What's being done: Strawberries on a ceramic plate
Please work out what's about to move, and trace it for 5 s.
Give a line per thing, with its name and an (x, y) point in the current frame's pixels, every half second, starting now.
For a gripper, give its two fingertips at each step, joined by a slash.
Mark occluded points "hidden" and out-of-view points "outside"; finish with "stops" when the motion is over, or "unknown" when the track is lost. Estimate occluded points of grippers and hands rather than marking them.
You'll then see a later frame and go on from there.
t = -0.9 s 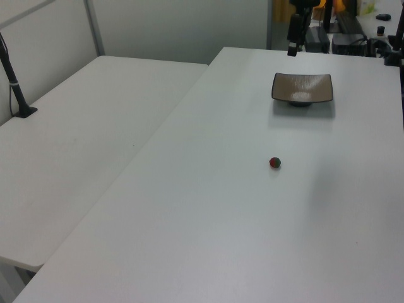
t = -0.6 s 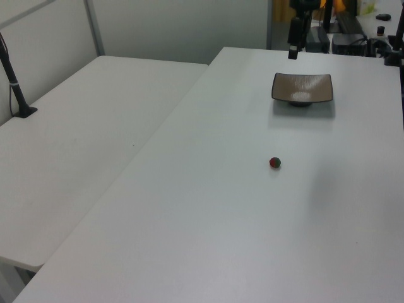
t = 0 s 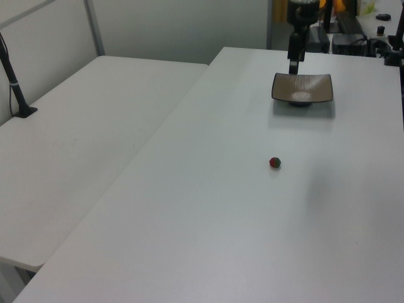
red strawberry: (275, 163) (275, 163) (275, 163) (275, 163) (275, 163) (275, 163) (275, 163) (275, 163) (276, 162) (276, 153) (282, 107)
gripper: (300, 63)/(294, 74) (293, 84)/(288, 97) (289, 100)/(286, 114) (278, 114)/(276, 128) (276, 133)/(275, 150) (274, 143)/(274, 161) (272, 149)/(272, 167) (272, 154)/(272, 170) (272, 161)/(273, 168) (272, 155)/(272, 161) (277, 109)/(276, 115)

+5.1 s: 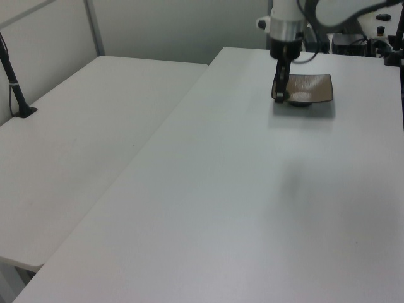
red strawberry: (284, 95) (290, 61) (298, 52) (302, 56) (300, 69) (300, 83) (302, 91) stops
gripper: (280, 99)/(279, 104) (286, 64)/(285, 67) (294, 54)/(295, 58) (296, 57)/(298, 61) (293, 70)/(295, 74) (297, 84)/(299, 89) (298, 89)/(301, 95) (294, 71)/(299, 84) (302, 41)/(307, 54) (315, 27)/(314, 37) (308, 41)/(302, 51)

